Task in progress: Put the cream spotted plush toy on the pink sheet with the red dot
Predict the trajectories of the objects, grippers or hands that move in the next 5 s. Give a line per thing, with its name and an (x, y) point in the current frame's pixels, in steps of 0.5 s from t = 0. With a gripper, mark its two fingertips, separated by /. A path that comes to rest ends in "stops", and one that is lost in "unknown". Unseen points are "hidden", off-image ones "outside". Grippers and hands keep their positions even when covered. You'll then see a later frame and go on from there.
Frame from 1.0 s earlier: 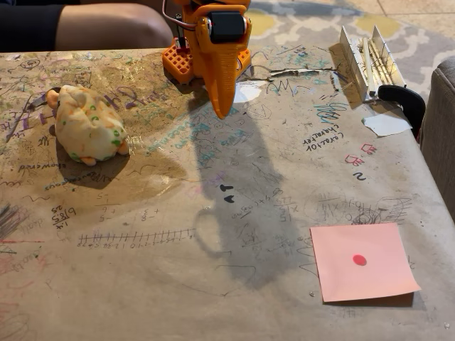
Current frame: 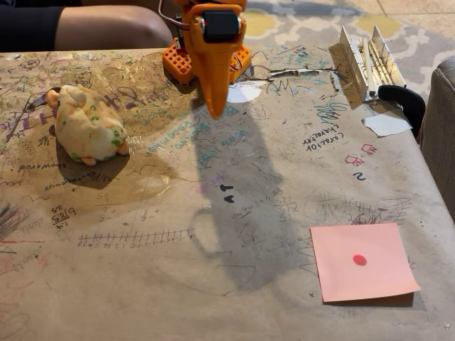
cream spotted plush toy: (90, 125) (90, 125) (90, 125) (89, 126) (89, 127) (111, 111) (148, 84) (186, 56) hidden hidden hidden
orange robot gripper: (215, 119)/(216, 114) (117, 96)/(122, 92) (65, 97)/(90, 89) (70, 112)/(90, 97) (74, 127)/(91, 105) (101, 114)/(115, 92) (143, 82)/(153, 65) (185, 50)/(192, 38) outside outside outside

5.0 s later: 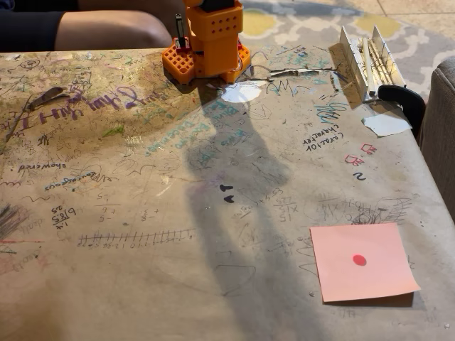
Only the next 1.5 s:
orange robot gripper: outside outside (224, 60)/(232, 49) (213, 108)/(216, 103)

